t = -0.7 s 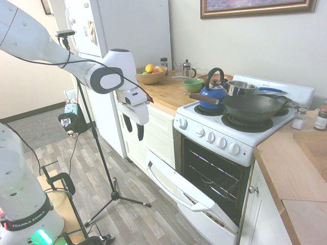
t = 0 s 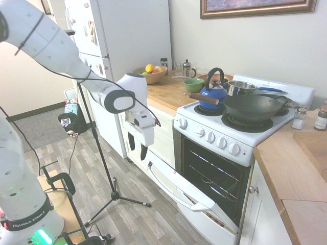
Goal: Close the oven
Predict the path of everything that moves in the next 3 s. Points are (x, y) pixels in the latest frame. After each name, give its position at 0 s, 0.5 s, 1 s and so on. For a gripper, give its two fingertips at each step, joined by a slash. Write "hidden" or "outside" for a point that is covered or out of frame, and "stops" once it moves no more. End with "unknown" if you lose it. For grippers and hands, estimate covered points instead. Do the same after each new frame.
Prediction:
white oven door: (193, 192) (193, 192) (193, 192) (195, 191) (199, 188) (205, 184) (208, 181)
robot gripper: (133, 150)/(143, 160) (139, 164)/(149, 174) (151, 172)/(161, 182) (157, 170)/(167, 180) (162, 163)/(173, 171) (172, 149)/(183, 156) (180, 139)/(191, 146)

